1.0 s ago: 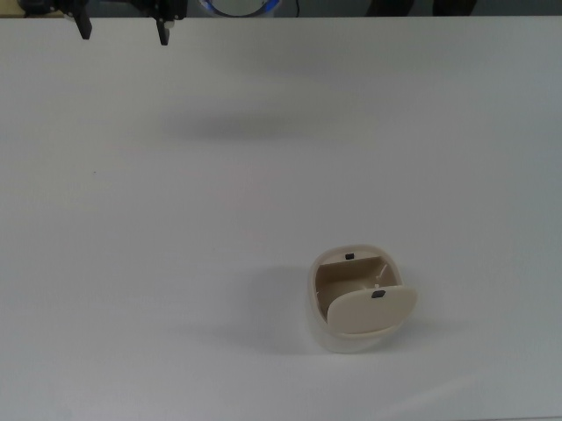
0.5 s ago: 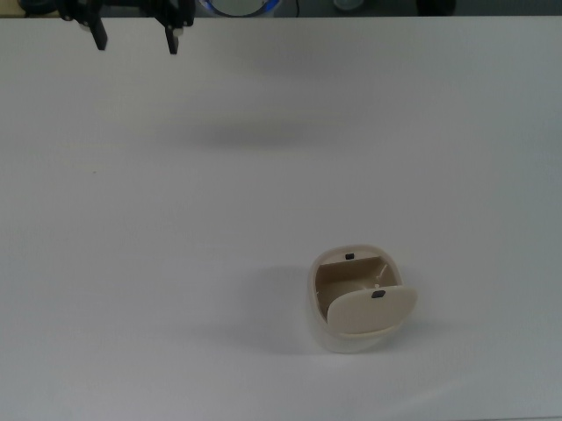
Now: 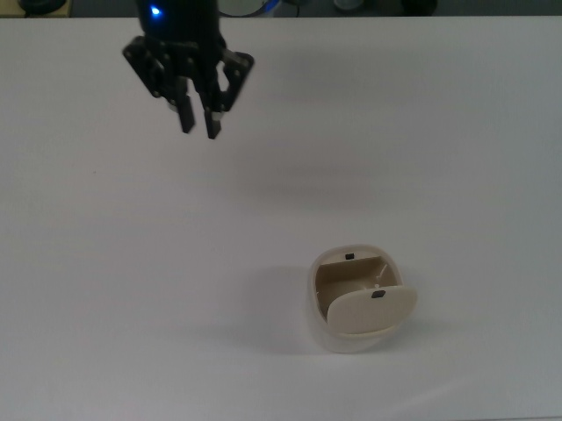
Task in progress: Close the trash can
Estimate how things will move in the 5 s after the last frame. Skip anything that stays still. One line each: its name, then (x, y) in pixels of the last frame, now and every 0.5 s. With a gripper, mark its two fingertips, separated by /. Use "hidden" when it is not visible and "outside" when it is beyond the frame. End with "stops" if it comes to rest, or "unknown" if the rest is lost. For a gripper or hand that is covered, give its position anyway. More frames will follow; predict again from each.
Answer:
beige trash can lid: (371, 310) (371, 310) (371, 310) (371, 310) (371, 310) (371, 310) (371, 306) (364, 292) (358, 290) stops
gripper: (185, 127)/(213, 133) (274, 190)/(275, 190) (304, 235)/(305, 235) (350, 252)/(351, 253) (375, 282)/(376, 282) (375, 305)/(375, 305) (380, 306)/(381, 306) (382, 267)/(383, 267) (356, 262)/(357, 262) (349, 262)/(350, 262) (349, 260)/(350, 260)

